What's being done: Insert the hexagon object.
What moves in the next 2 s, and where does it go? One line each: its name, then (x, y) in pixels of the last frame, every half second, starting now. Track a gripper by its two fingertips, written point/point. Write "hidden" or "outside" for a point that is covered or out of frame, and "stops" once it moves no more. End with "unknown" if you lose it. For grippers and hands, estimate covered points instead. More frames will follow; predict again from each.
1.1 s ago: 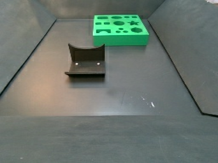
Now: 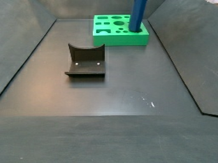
blue hexagonal peg: (138, 13) (138, 13) (139, 13) (139, 16) (138, 19)
robot gripper: outside outside (134, 1)/(149, 2) (133, 7)/(148, 7) (132, 12)/(147, 12)

